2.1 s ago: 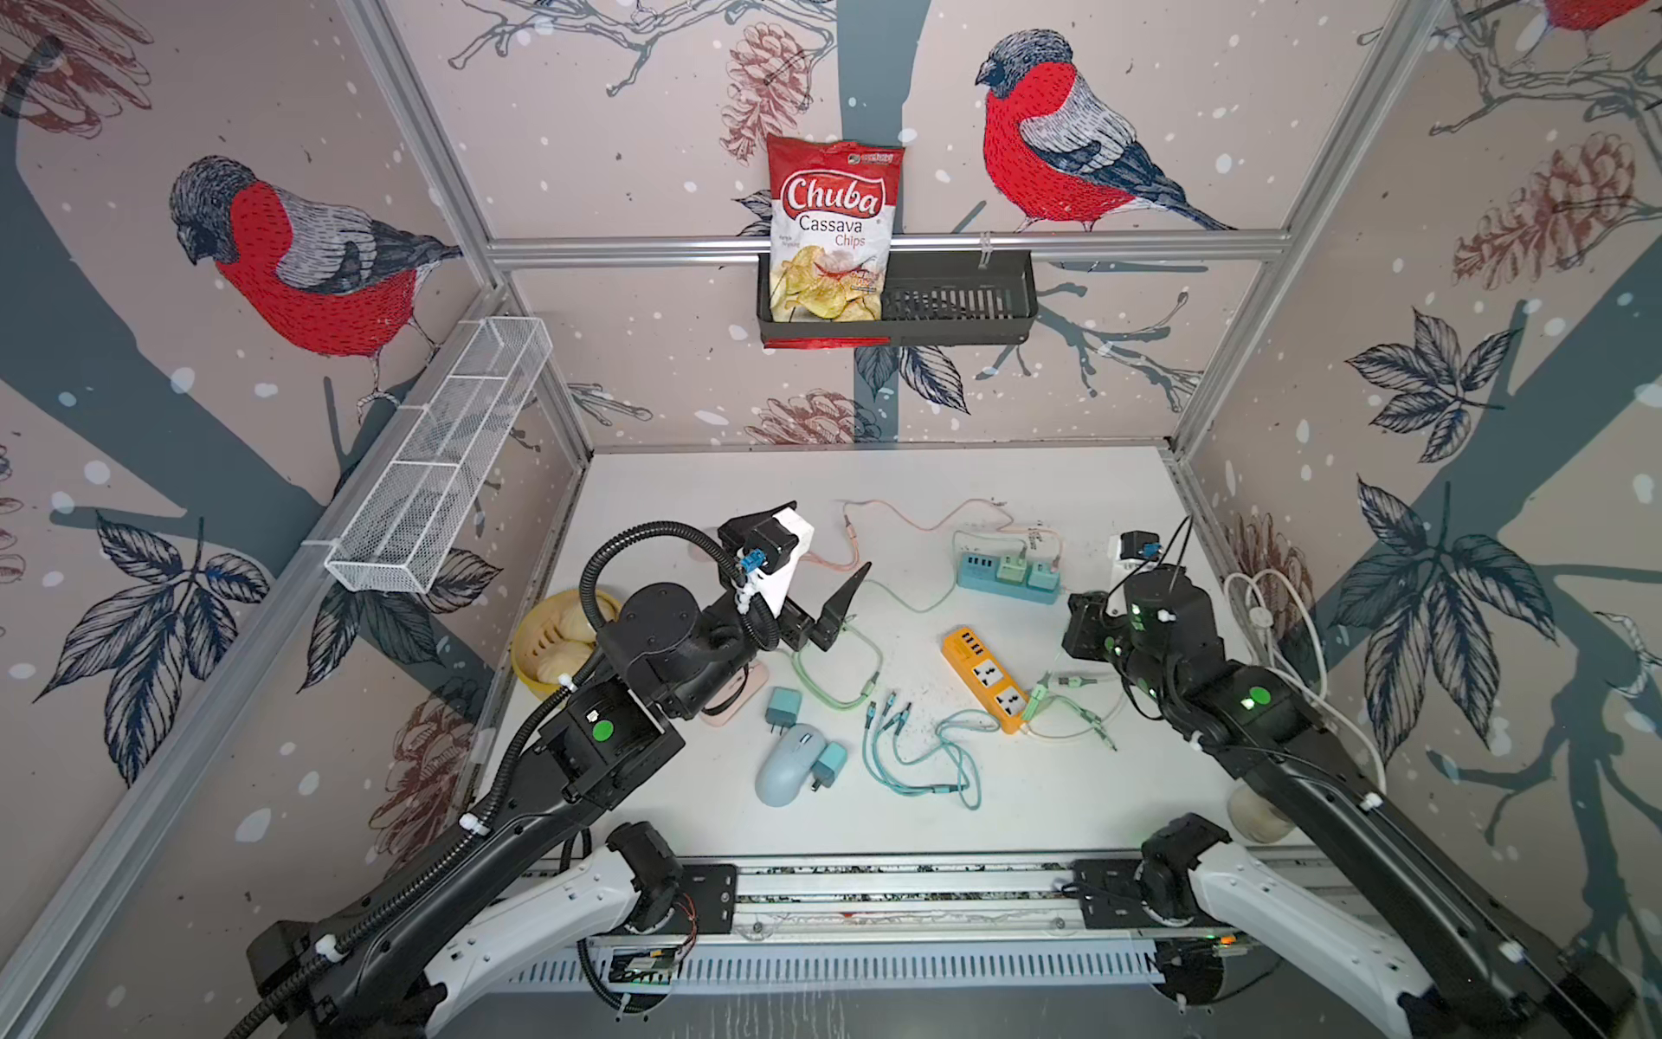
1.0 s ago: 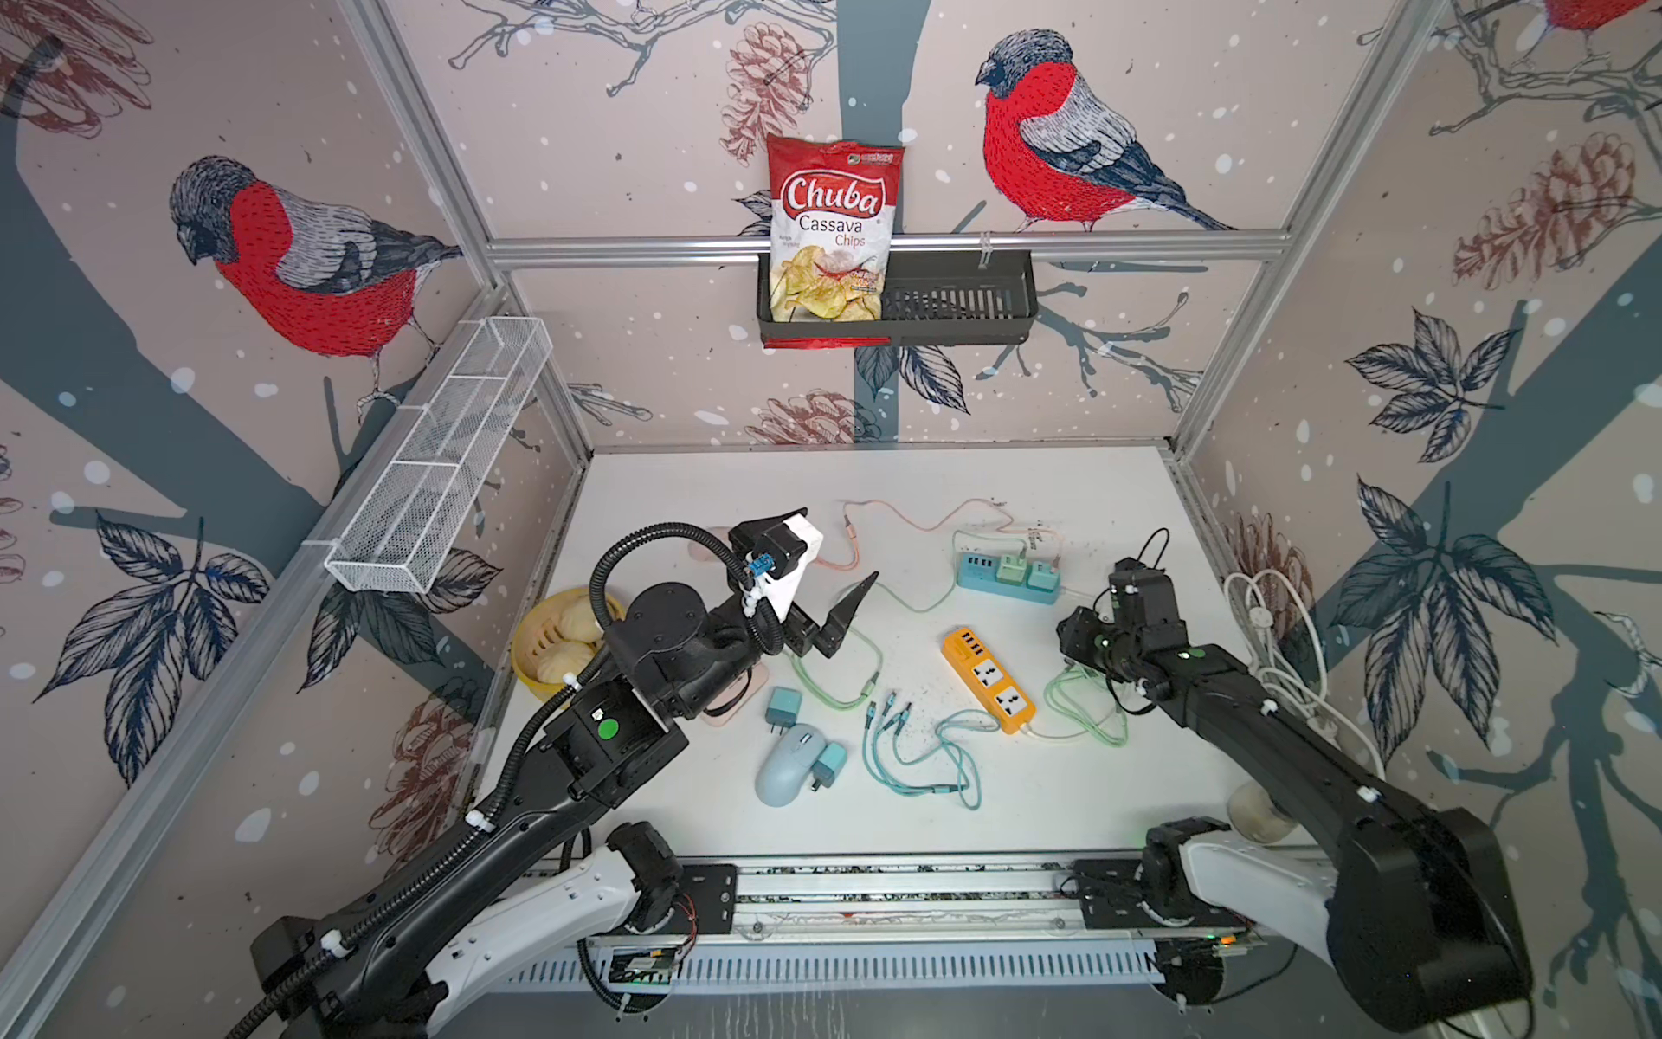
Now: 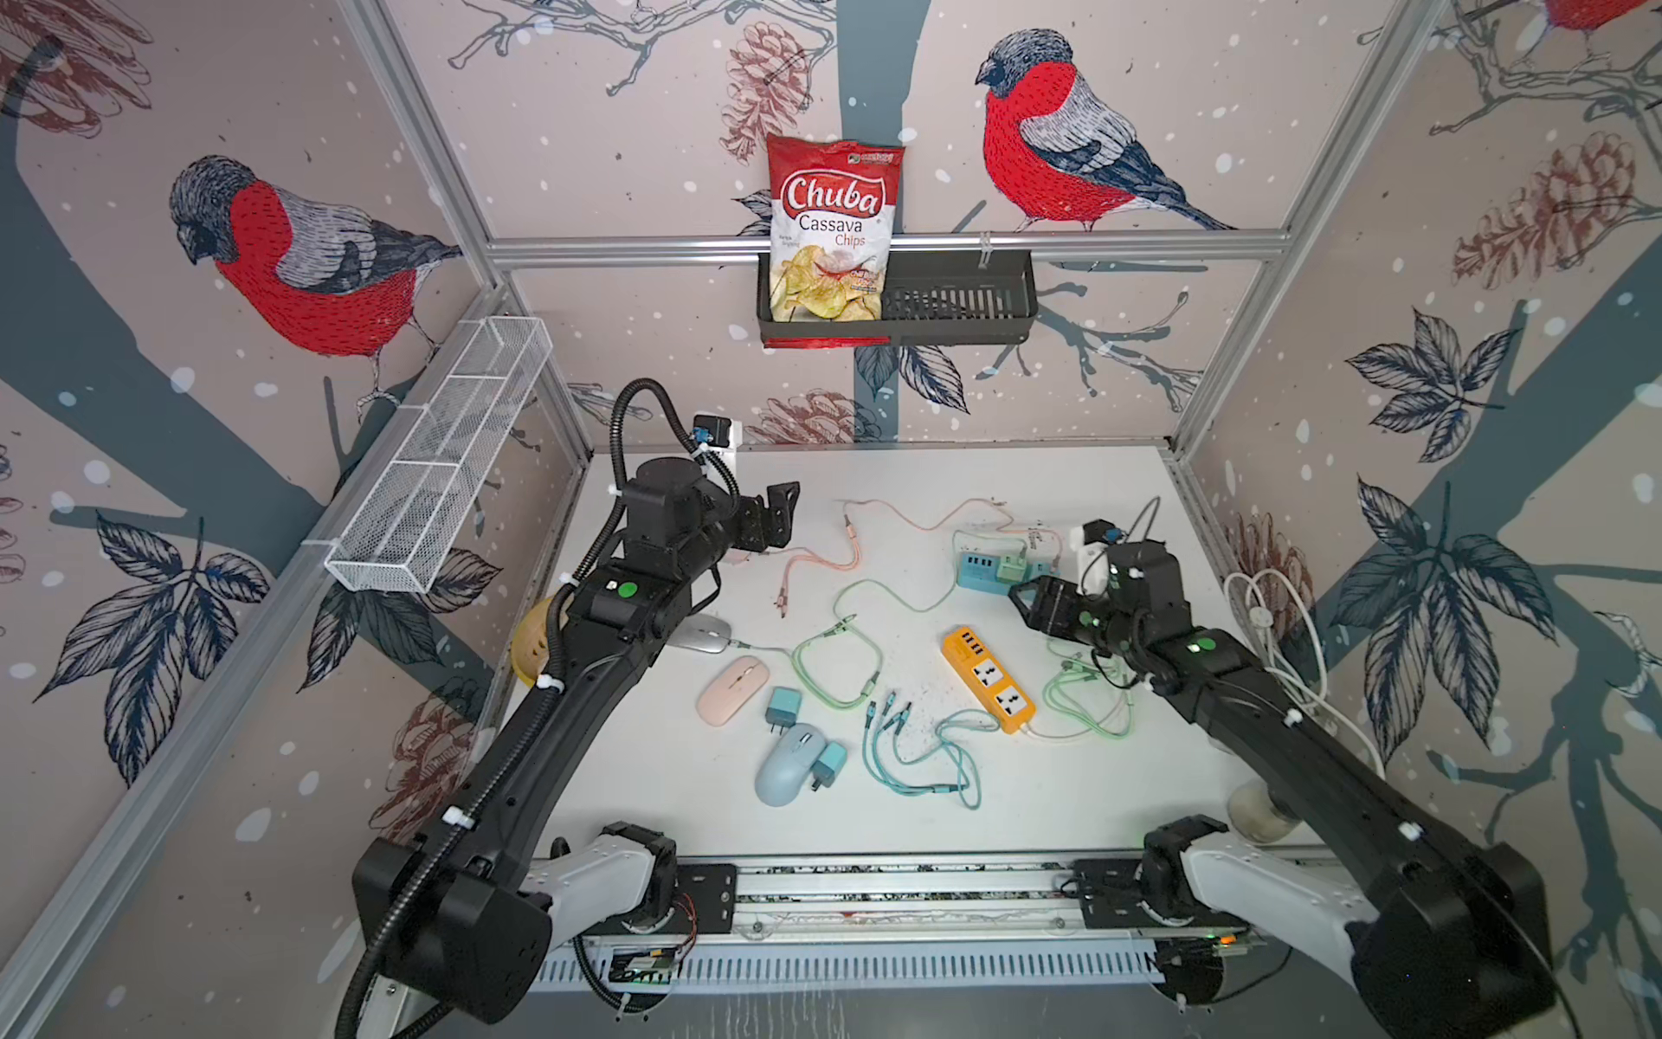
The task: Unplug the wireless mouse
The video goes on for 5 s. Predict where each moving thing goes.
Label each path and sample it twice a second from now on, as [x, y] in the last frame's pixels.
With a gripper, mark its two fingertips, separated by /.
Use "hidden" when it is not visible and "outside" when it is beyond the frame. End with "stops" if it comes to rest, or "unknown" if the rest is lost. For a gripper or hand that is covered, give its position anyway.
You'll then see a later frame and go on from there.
silver wireless mouse: [696, 631] [696, 631] [696, 631] [700, 629] [722, 620] [740, 613] [740, 613] [740, 613] [809, 600] [880, 579] [901, 584]
light green multi-head charging cable: [857, 639] [857, 639] [857, 639] [857, 640] [860, 644] [862, 647] [862, 647] [862, 649] [879, 634] [922, 634] [956, 639]
robot's left gripper: [736, 479]/[798, 487] [681, 548]/[731, 517] [633, 567]/[689, 541] [625, 561]/[686, 541] [625, 562]/[686, 541] [638, 564]/[698, 545] [654, 560]/[711, 543] [653, 560]/[711, 543] [688, 557]/[740, 549] [831, 579]/[878, 631] [874, 582]/[927, 643]
robot's right gripper: [1011, 592]/[1043, 601] [801, 619]/[823, 606] [733, 648]/[753, 627] [725, 655]/[738, 634] [738, 634]/[738, 633] [790, 611]/[791, 611] [799, 639]/[814, 621] [800, 641]/[801, 640] [820, 587]/[821, 586] [911, 555]/[912, 554] [934, 559]/[935, 558]

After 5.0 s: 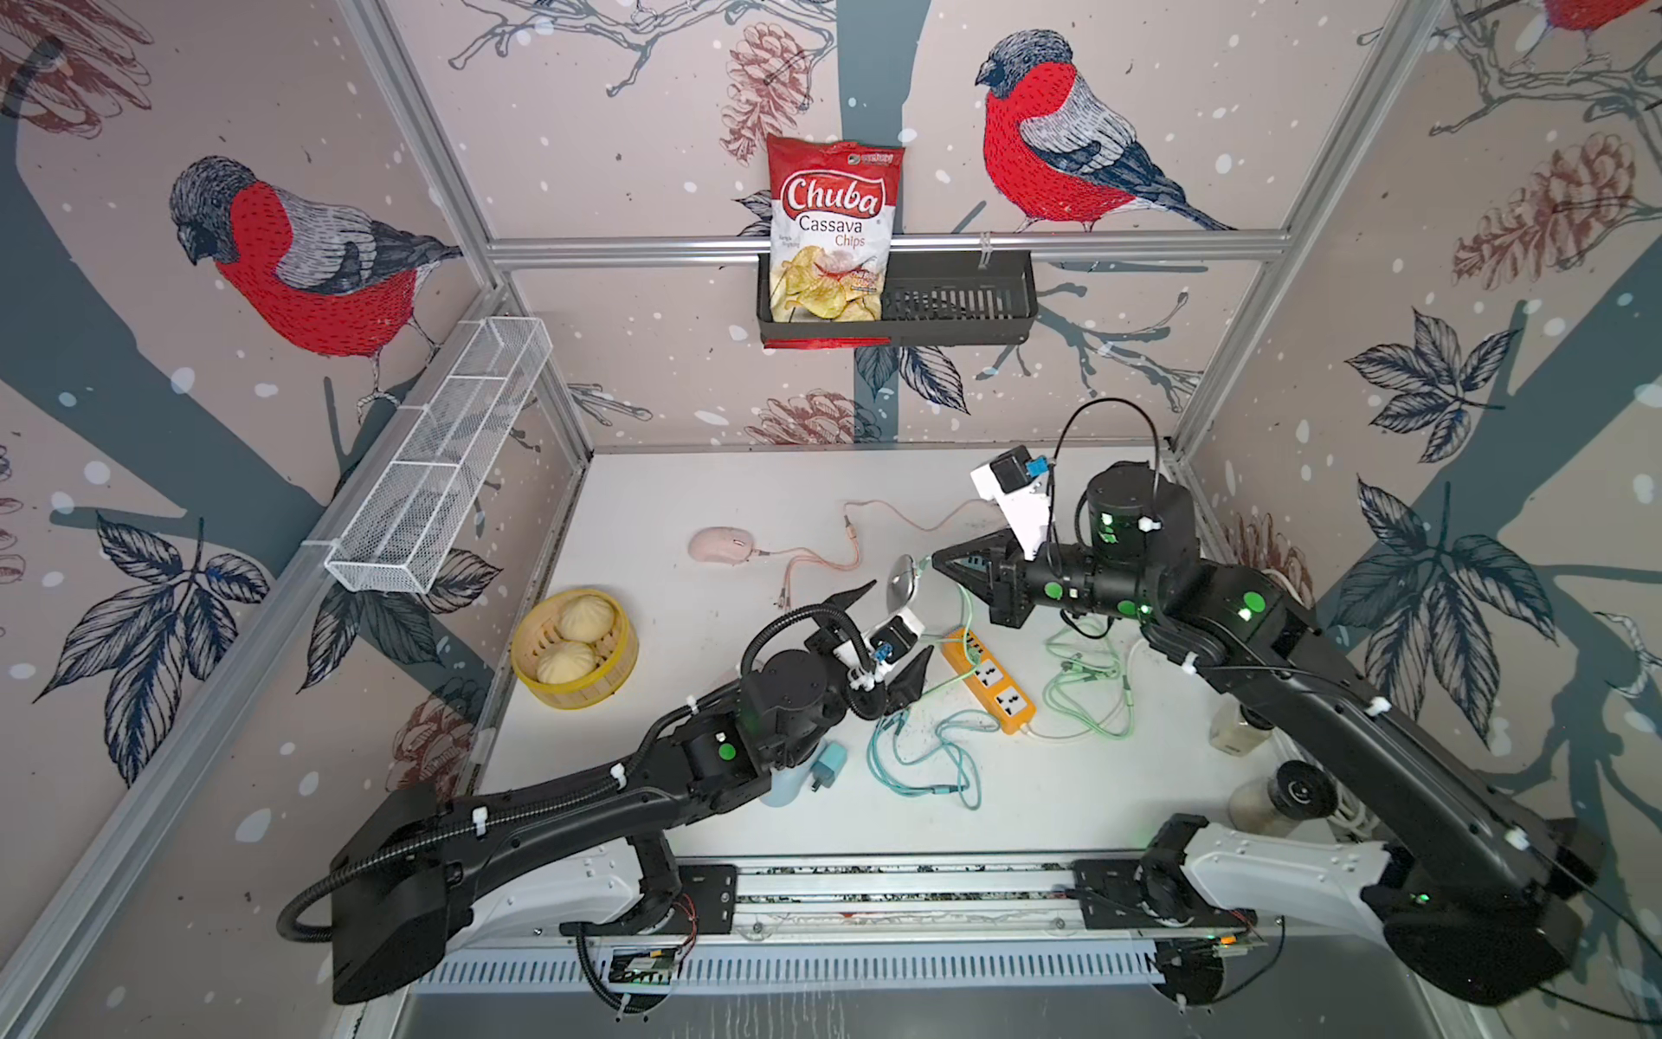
silver wireless mouse: [901, 584] [898, 579] [888, 584] [887, 598] [878, 592] hidden hidden hidden hidden hidden [706, 629]
light green multi-head charging cable: [956, 639] [966, 647] [963, 662] [960, 672] [966, 662] [950, 673] [947, 674] [944, 677] stops
robot's left gripper: [874, 582]/[927, 643] [878, 578]/[894, 592] [864, 584]/[878, 598] [875, 595]/[887, 611] [848, 590]/[859, 605] [715, 627]/[724, 640] [679, 625]/[688, 637] [675, 613]/[696, 641] [703, 552]/[751, 588] [763, 520]/[824, 554] [876, 555]/[922, 576]
robot's right gripper: [934, 559]/[935, 558] [946, 563]/[947, 562] [937, 586]/[947, 575] [926, 591]/[929, 589] [961, 569]/[964, 567] [949, 606]/[951, 605] [944, 609]/[946, 607] [945, 604]/[947, 602] [938, 618]/[940, 617] [897, 533]/[925, 526] [984, 584]/[1033, 591]

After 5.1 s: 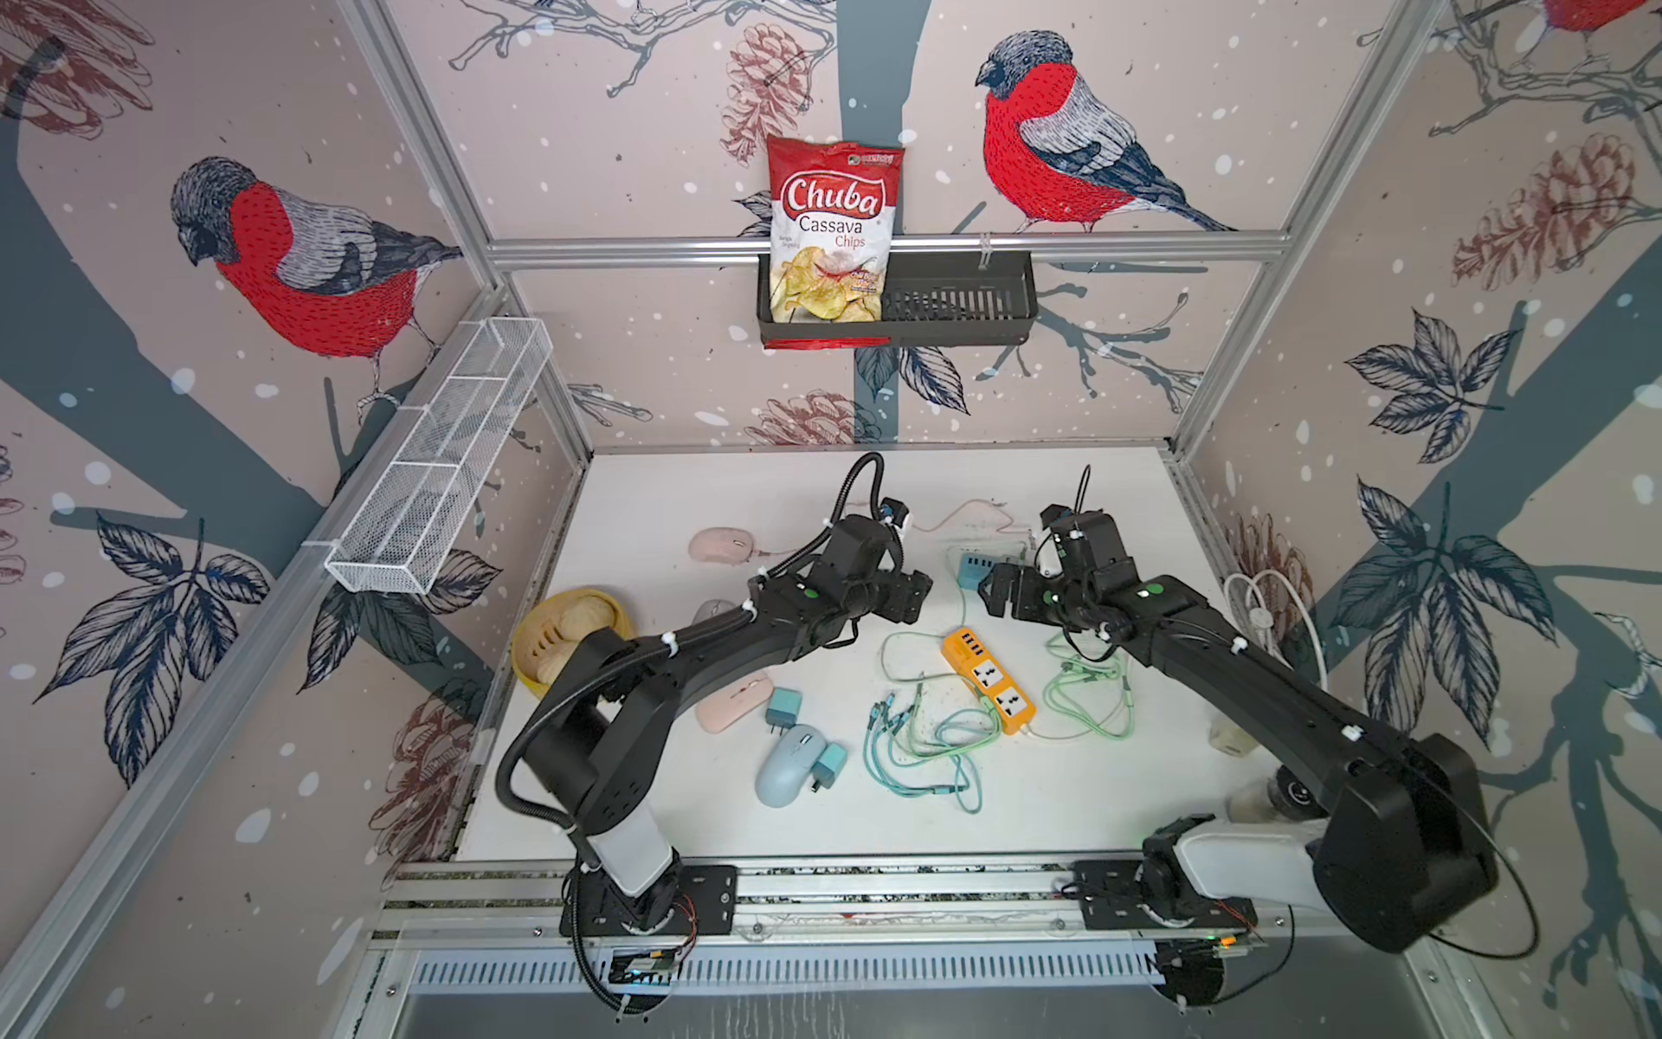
green USB charger plug: hidden hidden hidden hidden hidden hidden [995, 574] [983, 594] [962, 628] [947, 641] [933, 654]
robot's left gripper: [885, 565]/[930, 582] [934, 569]/[971, 578] [929, 559]/[970, 569] [933, 551]/[974, 561] [932, 554]/[972, 563] [932, 553]/[972, 562] [917, 548]/[959, 568] [947, 549]/[971, 592] [940, 607]/[951, 651] [939, 629]/[940, 634] [932, 584]/[933, 587]
robot's right gripper: [981, 587]/[1039, 596] [980, 571]/[1028, 581] [978, 555]/[1024, 569] [985, 556]/[1027, 570] [1000, 565]/[1022, 573] [998, 551]/[1021, 559] [1004, 537]/[1030, 541] [963, 631]/[983, 621] [943, 646]/[960, 633] [933, 666]/[949, 652] [925, 663]/[942, 648]

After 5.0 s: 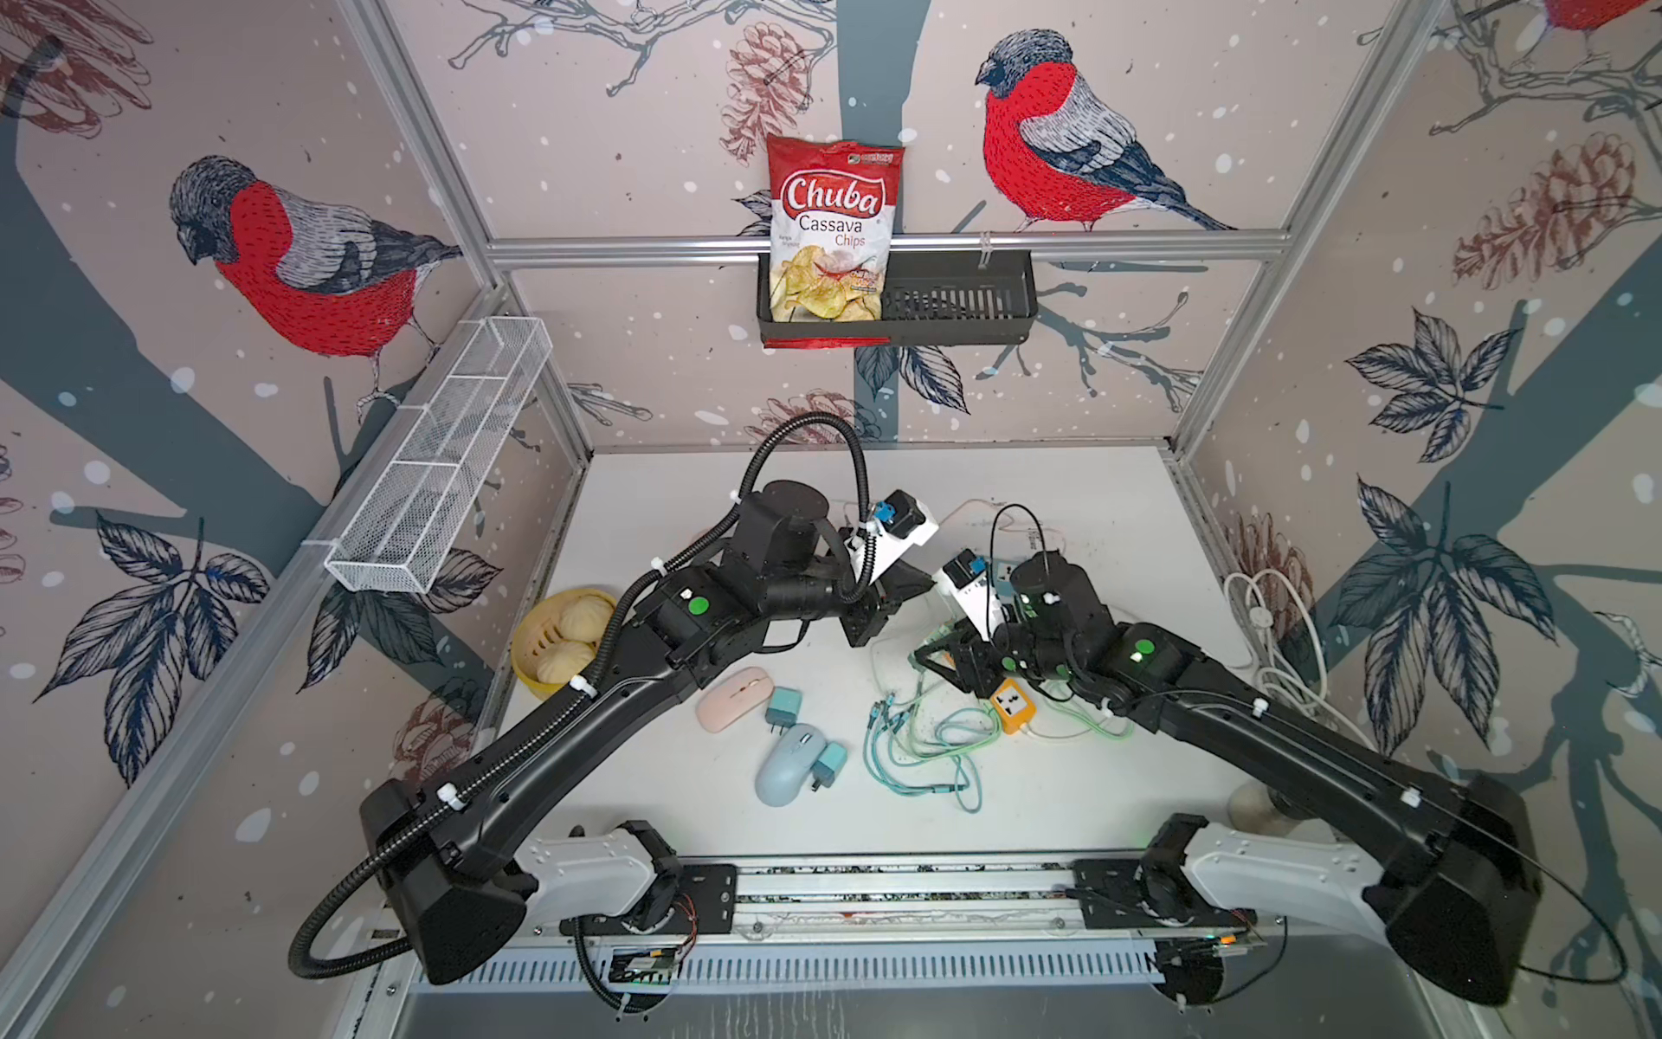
green USB charger plug: [932, 655] [935, 694] [958, 639] [954, 614] [944, 614] [945, 607] [947, 604] [945, 608] [942, 606] [938, 608] hidden
robot's left gripper: [929, 578]/[931, 581] [895, 478]/[897, 480] [879, 549]/[905, 579] [928, 615]/[950, 666] [935, 609]/[945, 629] [945, 601]/[955, 625] [930, 608]/[940, 631] [926, 608]/[937, 630] [927, 609]/[937, 631] [928, 611]/[939, 634] [813, 579]/[829, 589]
robot's right gripper: [922, 658]/[938, 643] [927, 699]/[944, 686] [947, 642]/[965, 634] [947, 606]/[957, 604] [935, 618]/[942, 616] [958, 610]/[963, 607] [979, 594]/[992, 591] [973, 609]/[981, 607] [971, 601]/[972, 600] [1019, 561]/[1020, 561] [1015, 577]/[1017, 577]

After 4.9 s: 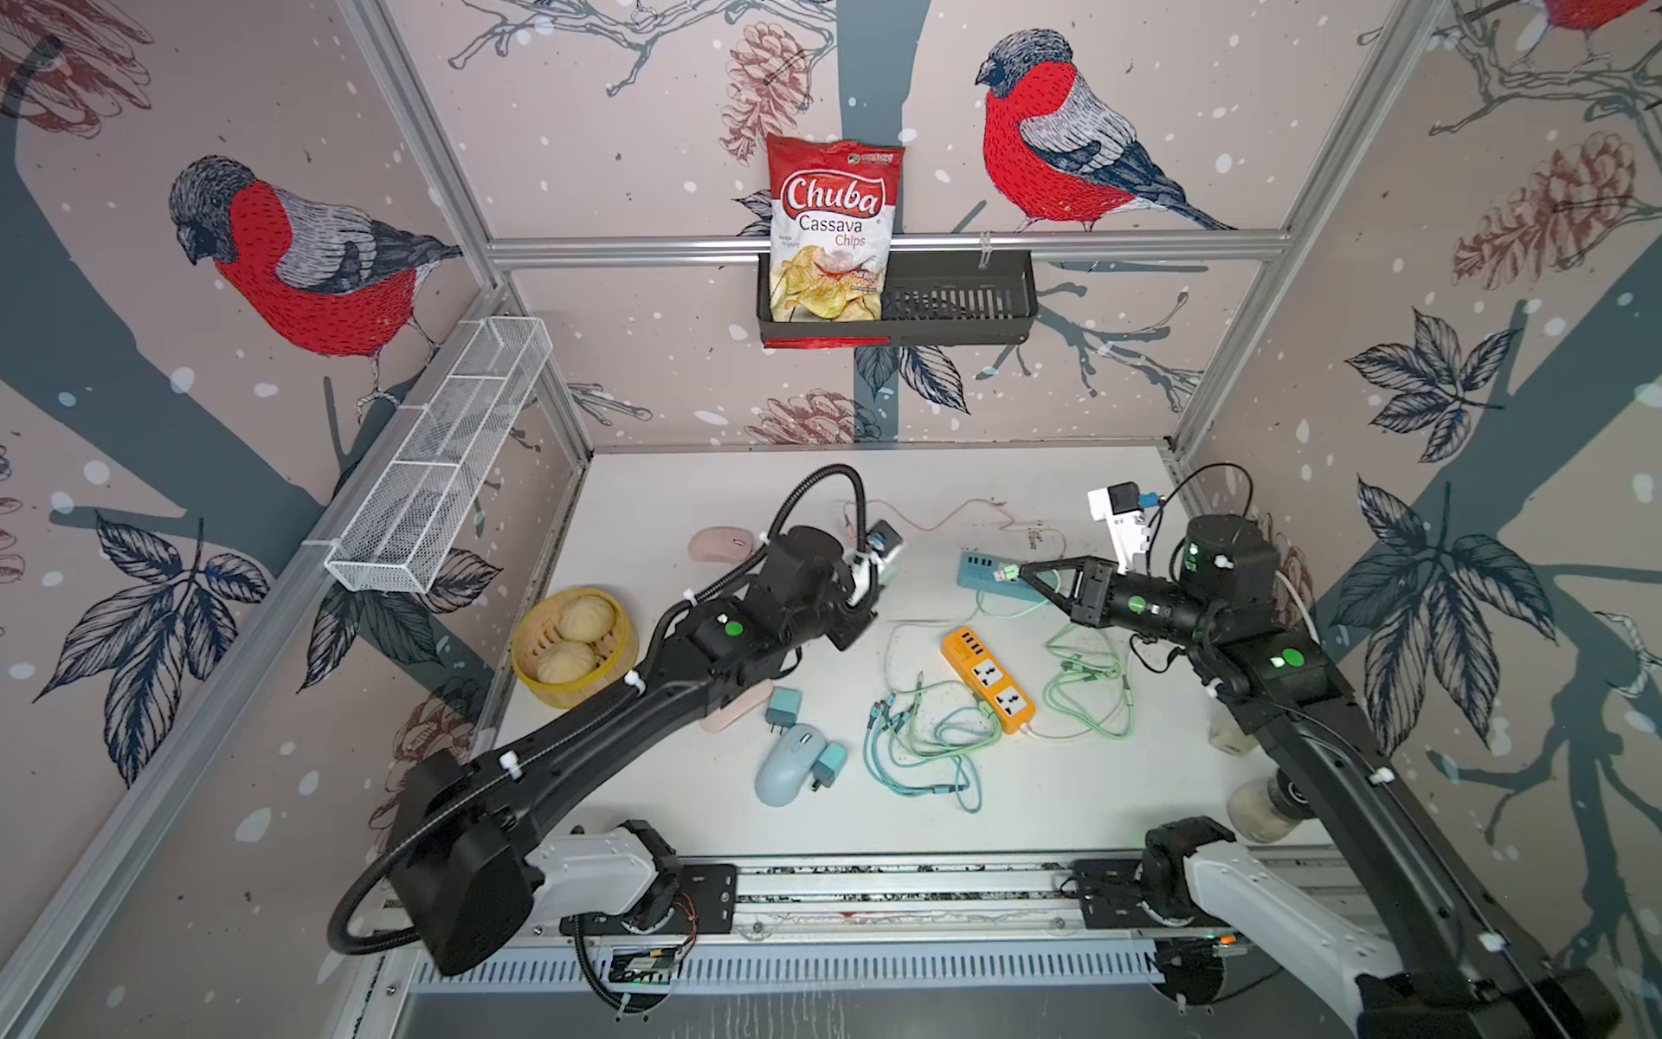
light green multi-head charging cable: [938, 675] [935, 683] [930, 694] [930, 701] [932, 710] [927, 686] [921, 660] [938, 634] [951, 618] [956, 594] [938, 567]
robot's left gripper: [866, 574]/[880, 589] [763, 638]/[779, 644] [764, 609]/[815, 624] [744, 565]/[809, 578] [752, 560]/[814, 575] [746, 557]/[809, 572] [732, 552]/[796, 563] [799, 573]/[846, 606] [884, 563]/[919, 600] [941, 611]/[942, 613] [928, 463]/[930, 466]
robot's right gripper: [1022, 570]/[1023, 570] [983, 589]/[984, 589] [948, 634]/[950, 634] [888, 659]/[914, 655] [871, 692]/[897, 679] [881, 603]/[885, 602] [886, 508]/[890, 507] [939, 367]/[942, 367] [973, 376]/[975, 375] [1038, 383]/[1040, 382] [994, 499]/[997, 498]

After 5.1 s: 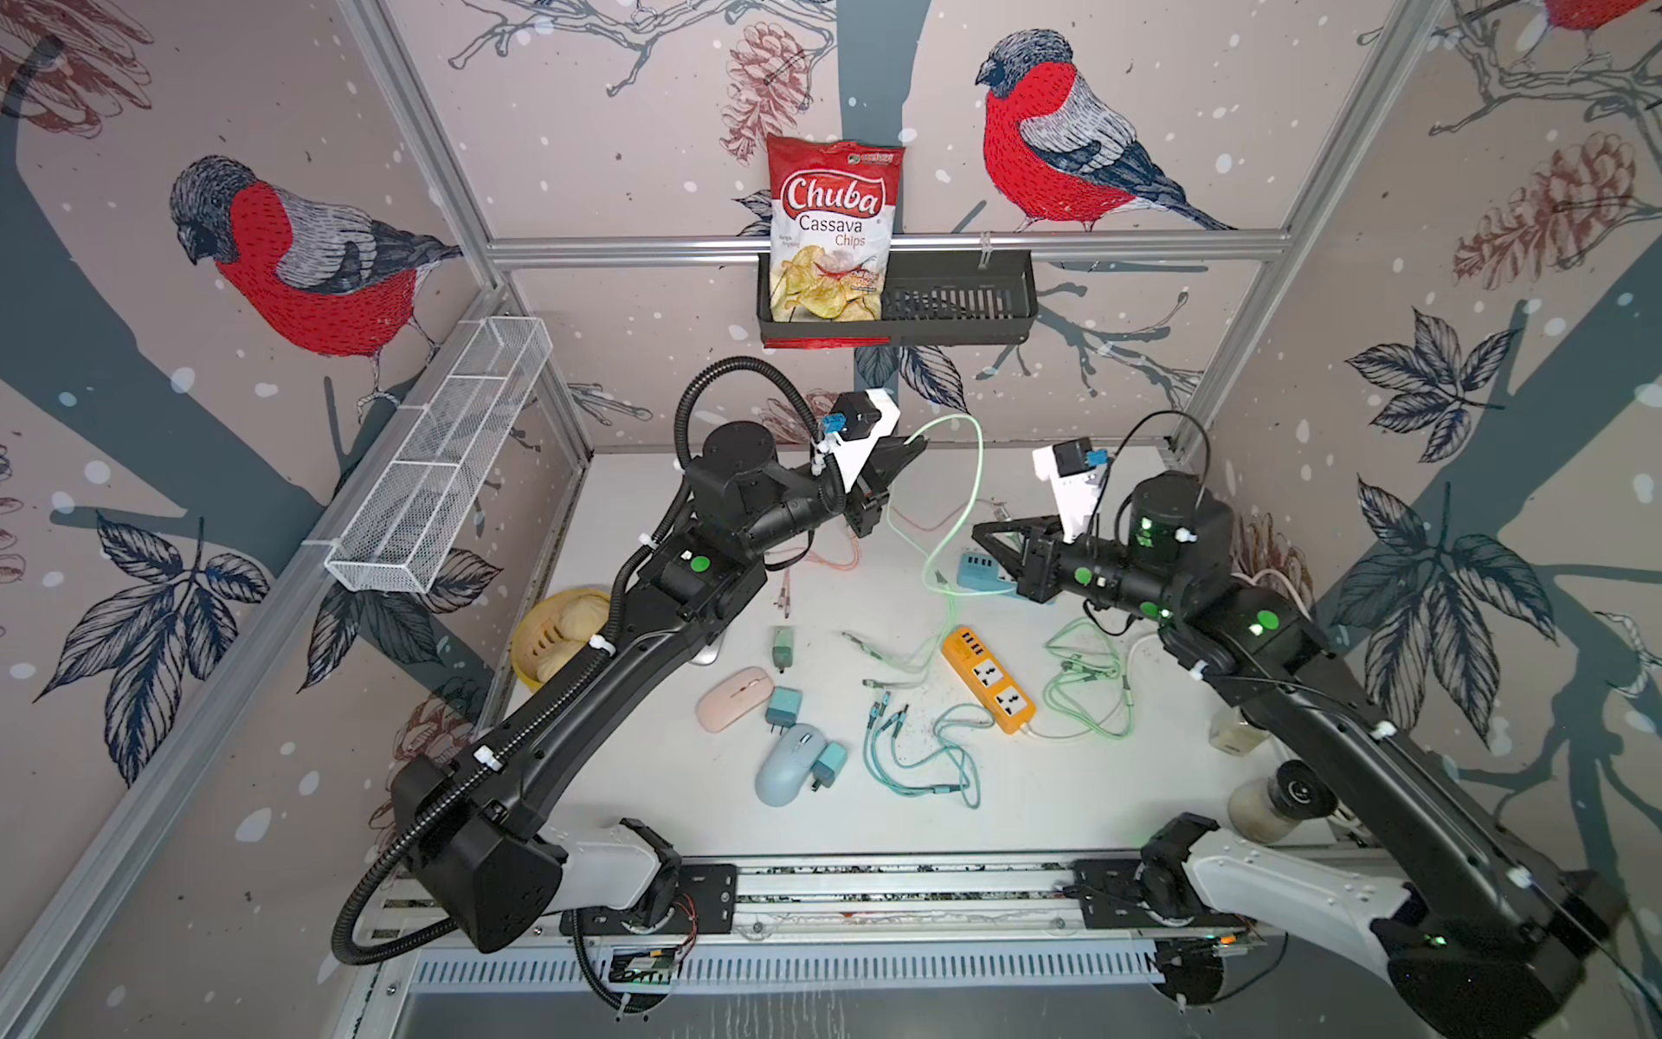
light green multi-head charging cable: [935, 561] [919, 549] [909, 572] [901, 601] [892, 643] [888, 655] [875, 642] stops
pink wireless mouse: hidden hidden hidden hidden [722, 545] [722, 545] [722, 545] [722, 545] [737, 547] [798, 551] [802, 551]
pink charging cable: [883, 527] [883, 527] [883, 527] [883, 527] [883, 527] [883, 527] [883, 527] [883, 527] [893, 530] [933, 542] [935, 540]
robot's left gripper: [922, 440]/[924, 443] [910, 427]/[912, 430] [901, 482]/[903, 484] [868, 544]/[870, 546] [860, 609]/[863, 611] [868, 591]/[898, 614] [751, 478]/[792, 476] [731, 514]/[763, 500] stops
robot's right gripper: [975, 530]/[978, 529] [926, 575]/[960, 563] [1014, 535]/[1052, 532] [1009, 546]/[1045, 541] [996, 555]/[1030, 548] [986, 560]/[1021, 553] [937, 584]/[970, 578] [839, 552]/[863, 547] [871, 554]/[871, 554] [919, 560]/[920, 560] [840, 560]/[850, 555]

